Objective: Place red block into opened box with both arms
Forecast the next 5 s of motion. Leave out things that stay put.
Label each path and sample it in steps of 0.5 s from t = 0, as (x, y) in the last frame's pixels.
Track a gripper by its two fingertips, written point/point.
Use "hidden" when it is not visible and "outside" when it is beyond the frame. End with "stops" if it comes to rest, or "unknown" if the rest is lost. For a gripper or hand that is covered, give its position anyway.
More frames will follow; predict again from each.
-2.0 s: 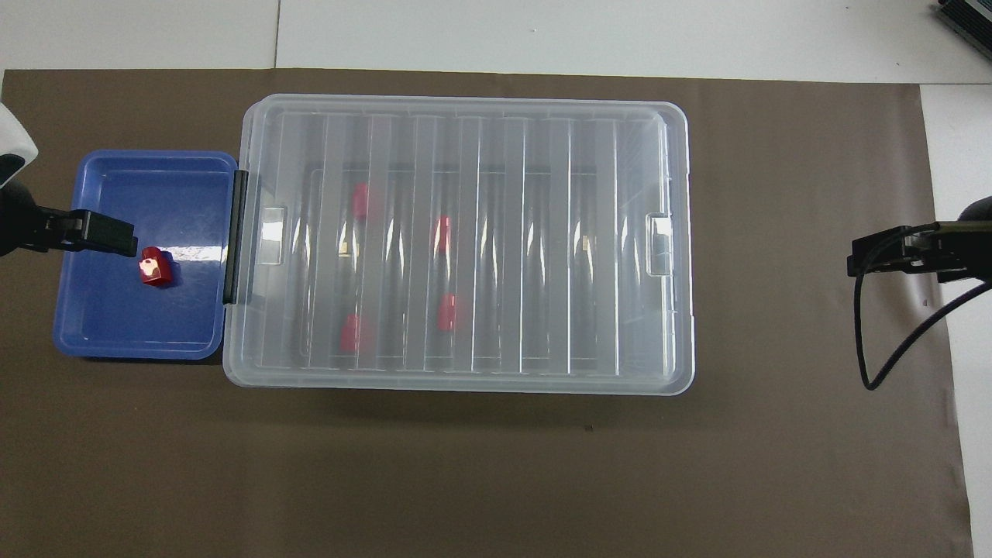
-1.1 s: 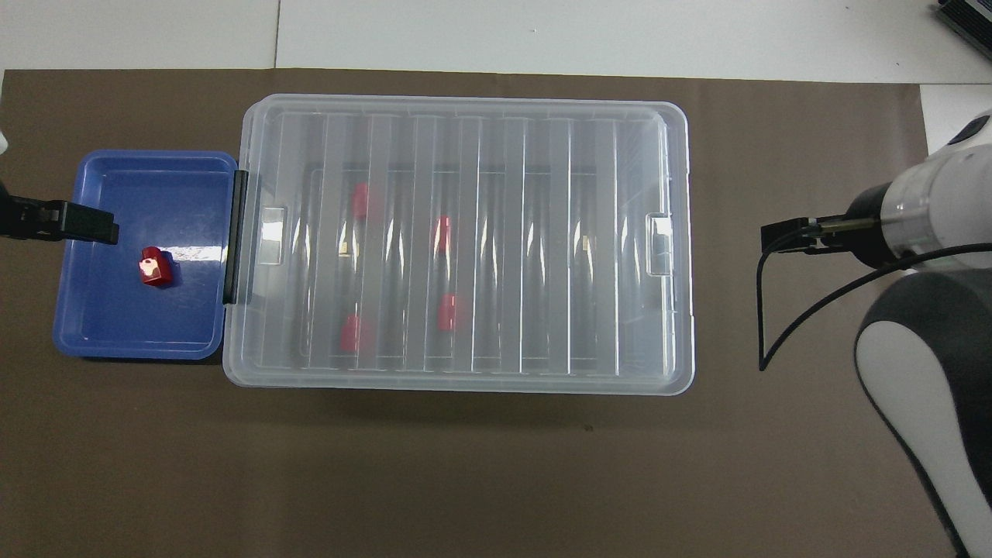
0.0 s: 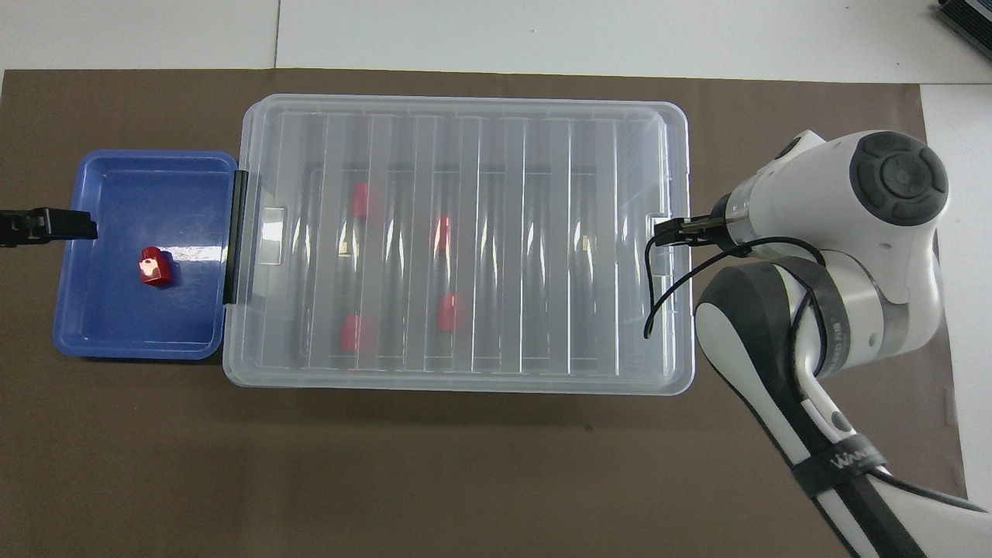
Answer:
red block: (155, 267) (155, 267) (155, 267) (147, 258) (97, 218) (178, 187) (264, 197) (303, 214) (329, 242) (343, 246) (344, 246)
clear ribbed plastic lid: (462, 243) (463, 243) (491, 242) (522, 242) (547, 242) (575, 242) (598, 242) stops
robot's left gripper: (96, 225)/(24, 234) (157, 259)/(100, 269) (171, 263)/(126, 275) (154, 258)/(134, 263) (101, 209)/(77, 219) (189, 173)/(170, 192) (270, 168)/(252, 186) (307, 205)/(288, 219) (336, 233)/(318, 243) (348, 241)/(330, 249) (349, 241)/(330, 250)
robot's right gripper: (730, 232)/(668, 236) (740, 228)/(677, 232) (764, 220)/(699, 228) (791, 217)/(724, 224) (817, 220)/(749, 225) (843, 222)/(773, 225) (874, 222)/(803, 226) (882, 223)/(810, 228) (917, 221)/(838, 220) (950, 258)/(866, 250) (950, 262)/(866, 253)

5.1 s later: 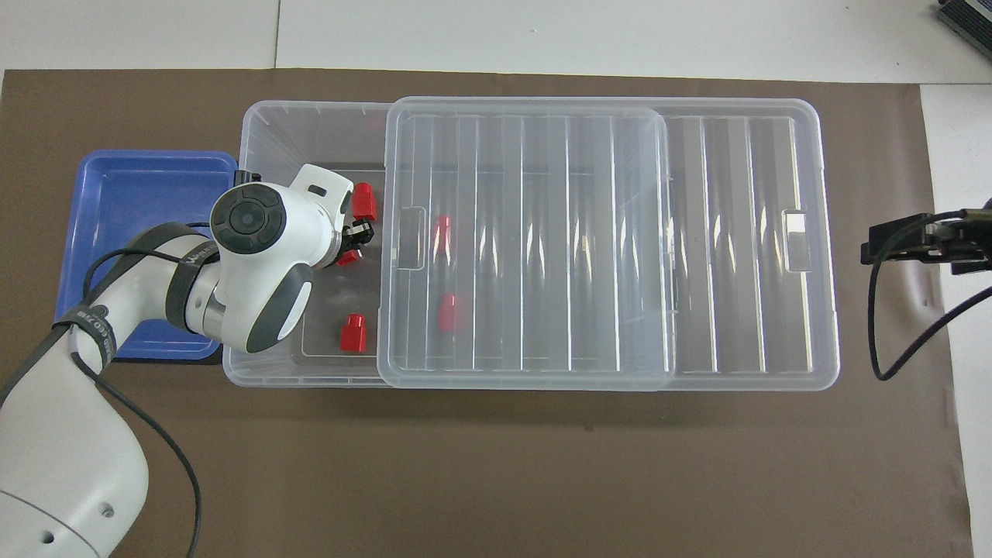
clear ribbed plastic lid: (605, 242) (605, 242) (605, 242) (605, 242) (605, 242) (605, 242) (605, 242) (590, 242) (556, 242) (530, 243) (502, 243)
robot's left gripper: (350, 240)/(328, 250) (360, 228)/(310, 251) (343, 219)/(294, 252) (300, 191)/(257, 240) (179, 189)/(117, 240) (132, 219)/(52, 247) (147, 219)/(66, 243) (143, 220)/(59, 235) (148, 212)/(64, 226) stops
robot's right gripper: (950, 263)/(866, 253) (950, 263)/(866, 253) (950, 263)/(866, 254) (949, 263)/(865, 254) (923, 257)/(888, 255) (903, 235)/(902, 235) (875, 223)/(875, 223) (826, 218)/(826, 218) (786, 217)/(786, 217) (745, 218)/(745, 218) (713, 223)/(713, 223)

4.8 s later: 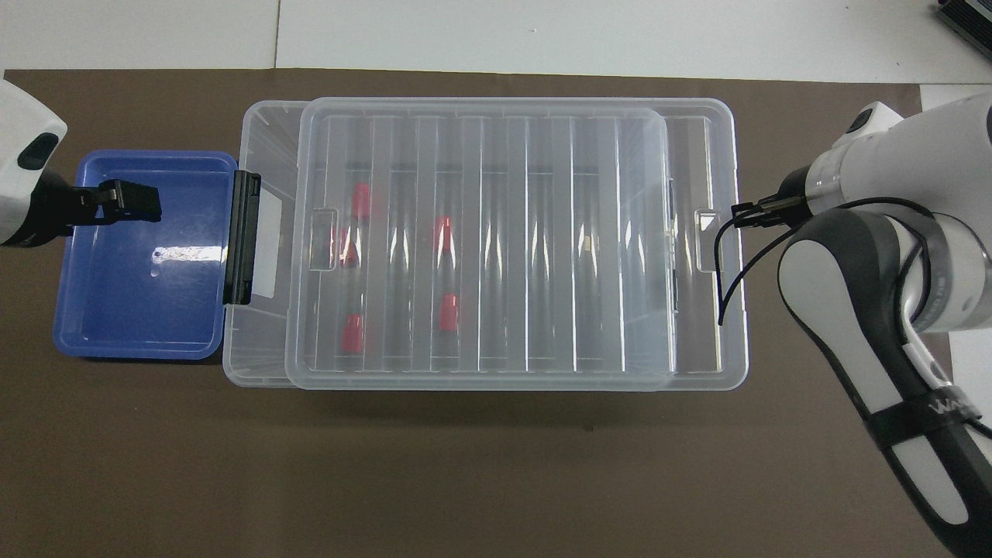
clear ribbed plastic lid: (516, 243) (483, 243) (465, 243) stops
robot's left gripper: (149, 209)/(65, 223) (154, 210)/(70, 223) (151, 210)/(68, 223) (148, 209)/(65, 223) (147, 209)/(63, 223) (143, 211)/(59, 225) (124, 216)/(35, 232) stops
robot's right gripper: (724, 221)/(723, 221) (704, 223)/(703, 223) (696, 225)/(695, 225) (695, 226)/(694, 226) (732, 218)/(703, 218) (850, 218)/(778, 215) (943, 262)/(861, 254) stops

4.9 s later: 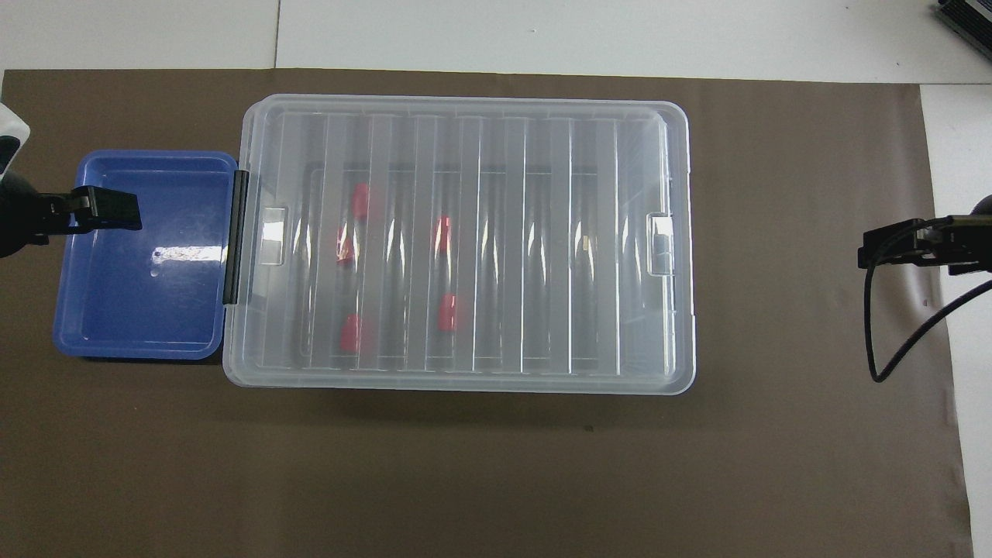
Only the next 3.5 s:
robot's left gripper: (128, 217)/(39, 232) (134, 217)/(47, 232) (151, 222)/(66, 237) (152, 229)/(68, 245) (128, 233)/(40, 251) (117, 238)/(27, 256) (102, 250)/(8, 269) (100, 252)/(6, 271)

